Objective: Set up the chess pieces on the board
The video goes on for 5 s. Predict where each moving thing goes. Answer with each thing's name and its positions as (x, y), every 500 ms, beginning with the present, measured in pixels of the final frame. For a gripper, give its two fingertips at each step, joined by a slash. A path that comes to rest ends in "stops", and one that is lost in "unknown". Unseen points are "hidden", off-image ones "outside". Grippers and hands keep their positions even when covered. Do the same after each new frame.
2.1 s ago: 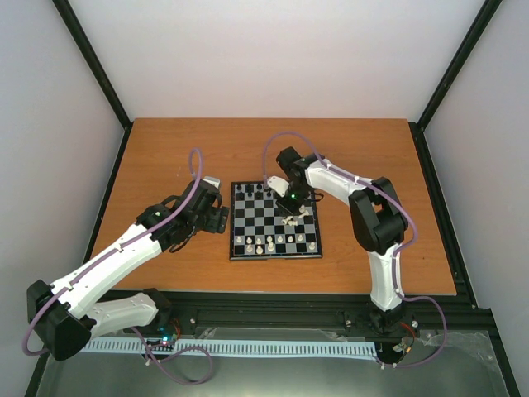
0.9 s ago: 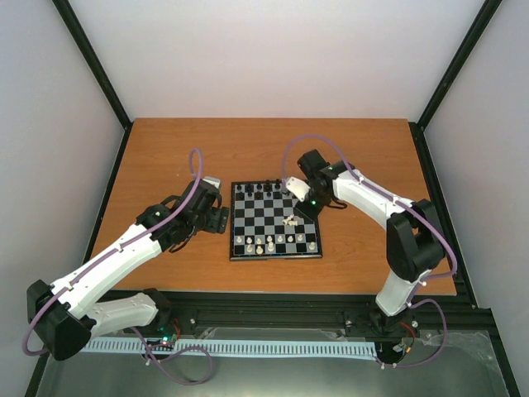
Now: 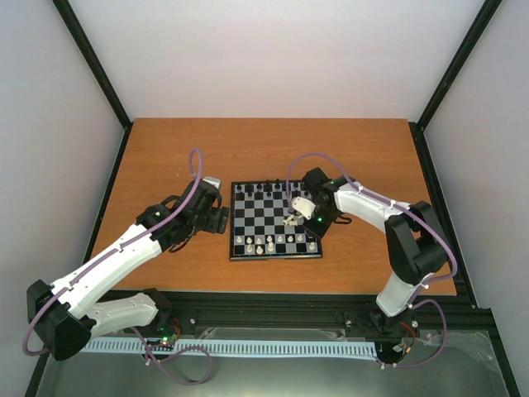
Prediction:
white rook: (292, 210) (292, 210) hidden hidden hidden hidden (288, 207) hidden hidden (239, 248) (239, 248)
left gripper: (226, 210)/(223, 231) (226, 210)/(223, 231) (226, 210)/(223, 231) (226, 210)/(223, 231) (223, 208)/(220, 229) (216, 203)/(213, 225) (207, 197)/(206, 220) (200, 193)/(199, 216) stops
right gripper: (308, 233)/(312, 237) (308, 235)/(313, 238) (303, 226)/(309, 229) (297, 215)/(303, 218) (293, 209)/(300, 212) (291, 206)/(297, 208) (276, 210)/(281, 212) (242, 232)/(248, 235) (236, 243)/(242, 246) (236, 244)/(242, 246) (245, 238)/(252, 241)

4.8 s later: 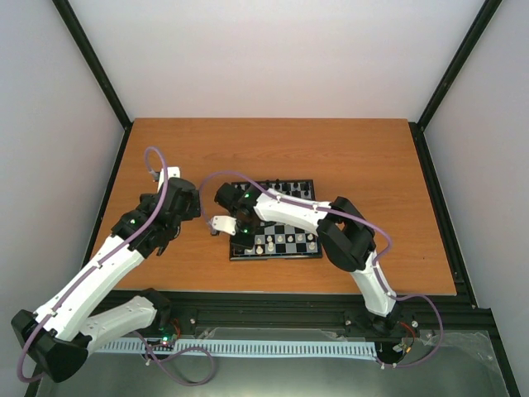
white knight: hidden hidden (288, 219) (288, 219) (287, 219) (286, 220) (286, 220) (286, 218) (282, 213) (279, 208) (279, 208)
white king: hidden hidden (291, 222) (291, 222) (291, 222) (291, 222) (291, 223) (289, 222) (289, 221) (294, 222) (304, 225)
left gripper: (198, 194)/(198, 216) (202, 194)/(202, 217) (206, 196)/(206, 219) (210, 197)/(209, 220) (213, 198)/(212, 221) (214, 198)/(213, 221) (215, 198)/(214, 221) (238, 200)/(234, 214) (265, 199)/(261, 208) (276, 200)/(273, 207) (279, 202)/(276, 207)
right gripper: (236, 245)/(242, 247) (263, 225)/(271, 229) (292, 210)/(300, 214) (291, 215)/(299, 219) (290, 219)/(297, 223) (288, 219)/(294, 225) (288, 219)/(293, 224) (289, 217)/(293, 221) (286, 211)/(288, 215) (282, 207)/(283, 211) (281, 206)/(283, 211)

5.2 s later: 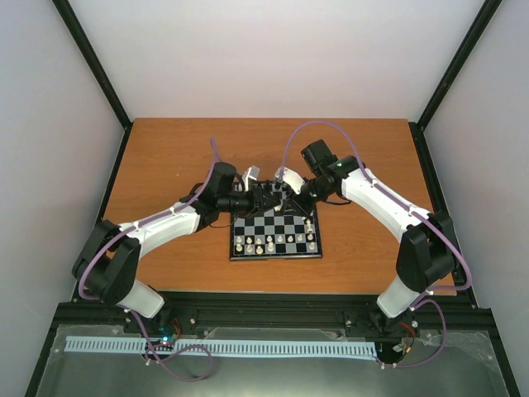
white knight: (279, 208) (279, 208) (281, 209) hidden hidden hidden hidden (301, 246) stops
white king: (308, 226) (327, 221) (335, 205) (330, 198) (325, 192) (330, 193) (334, 198) (338, 202) stops
left gripper: (280, 202)/(277, 208) (281, 204)/(277, 208) (284, 208)/(281, 212) (293, 226)/(290, 230) (303, 244)/(299, 247) (304, 246)/(300, 249) (305, 245)/(299, 249) (302, 243)/(295, 247) (293, 244)/(286, 250) (287, 246)/(280, 252) (282, 248)/(274, 254)
right gripper: (281, 206)/(283, 212) (285, 202)/(289, 211) (307, 192)/(314, 200) (321, 197)/(327, 205) (335, 202)/(340, 209) (336, 203)/(341, 209) (337, 205)/(343, 210) (344, 206)/(353, 212) (344, 206)/(352, 212) (342, 205)/(348, 211) (341, 204)/(344, 209)

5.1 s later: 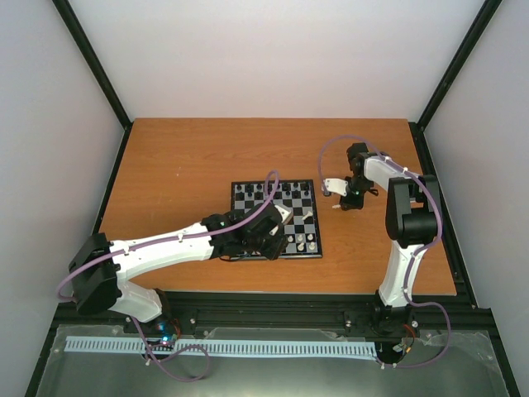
white king: (339, 206) (330, 197) (321, 191) (312, 201) (306, 208) (303, 210) (297, 216) (284, 237) hidden hidden hidden
left gripper: (281, 248)/(274, 255) (287, 228)/(280, 236) (293, 210)/(288, 218) (300, 207)/(297, 214) (305, 205)/(301, 212) (303, 206)/(300, 211) (296, 212)/(294, 216) (284, 234)/(279, 238) (284, 239)/(279, 242) (284, 244)/(279, 246) (284, 246)/(279, 248)
right gripper: (341, 204)/(344, 209) (332, 197)/(334, 202) (323, 191)/(323, 196) (314, 200)/(315, 205) (308, 206)/(309, 211) (305, 207)/(307, 214) (307, 208)/(308, 218) (314, 213)/(319, 222) stops

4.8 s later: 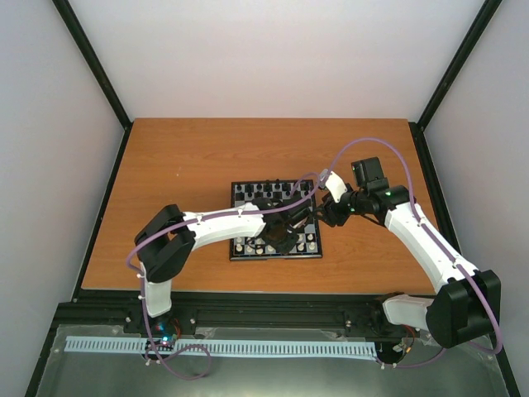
white bishop: hidden hidden (308, 215) (308, 215) (308, 215) (308, 215) (308, 217) (309, 220) (309, 222) (298, 197) (291, 195)
left gripper: (284, 246)/(279, 248) (286, 246)/(279, 248) (279, 233)/(271, 236) (252, 215)/(245, 219) (246, 212)/(238, 217) (246, 212)/(237, 217) (246, 211)/(238, 216) (246, 211)/(238, 216) (246, 211)/(239, 216) (268, 196)/(263, 209) (288, 194)/(285, 205)
right gripper: (312, 211)/(317, 219) (315, 210)/(320, 217) (320, 211)/(324, 217) (316, 213)/(319, 218) (309, 211)/(312, 217) (307, 214)/(310, 219) (307, 216)/(311, 221) (308, 218)/(312, 222) (309, 220)/(312, 224) (301, 196)/(303, 201) (293, 193)/(294, 198)

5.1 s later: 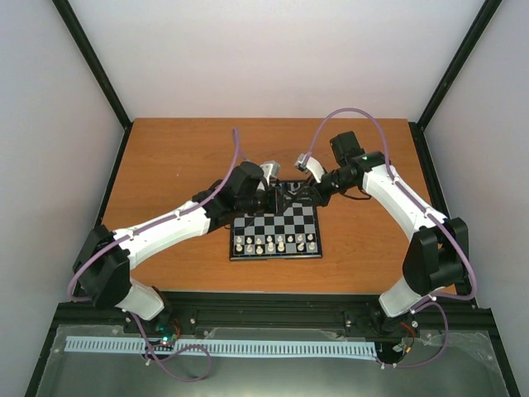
white bishop: (290, 195) (288, 196) (288, 198) hidden hidden hidden hidden hidden hidden hidden (291, 247)
left gripper: (291, 194)/(288, 204) (290, 194)/(288, 200) (290, 196)/(288, 200) (289, 227)/(285, 231) (291, 247)/(286, 250) (295, 249)/(290, 252) (296, 252)/(291, 255) (297, 250)/(291, 254) (298, 247)/(290, 251) (264, 212)/(259, 226) (234, 185)/(231, 207)
right gripper: (292, 194)/(293, 198) (289, 194)/(292, 203) (292, 194)/(294, 207) (312, 194)/(320, 205) (329, 192)/(339, 202) (330, 189)/(342, 200) (330, 189)/(341, 200) (330, 190)/(341, 201) (329, 191)/(341, 202) (333, 181)/(347, 199) (335, 178)/(349, 202)

